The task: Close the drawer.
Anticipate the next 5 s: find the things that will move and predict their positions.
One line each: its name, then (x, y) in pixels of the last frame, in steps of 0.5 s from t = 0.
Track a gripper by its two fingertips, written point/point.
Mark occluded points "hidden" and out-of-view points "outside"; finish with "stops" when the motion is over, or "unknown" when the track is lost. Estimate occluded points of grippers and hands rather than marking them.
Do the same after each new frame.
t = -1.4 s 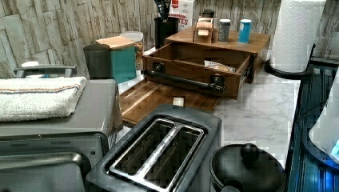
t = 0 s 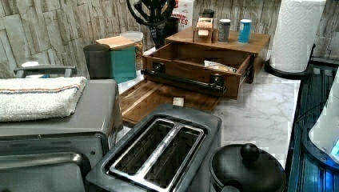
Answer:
wooden drawer with black handle: (196, 69) (196, 69) (196, 69) (196, 69) (196, 69) (196, 69) (196, 69) (200, 65) (208, 59) (212, 55) (214, 53)
robot gripper: (158, 48)/(161, 48) (155, 52)/(159, 51) (148, 53)/(152, 51) (148, 72)/(152, 71) (155, 88)/(159, 87) (160, 98)/(164, 97) (170, 98)/(174, 97) (179, 91)/(182, 91) (186, 81)/(189, 81) (193, 75)/(196, 75) (197, 72)/(200, 71)

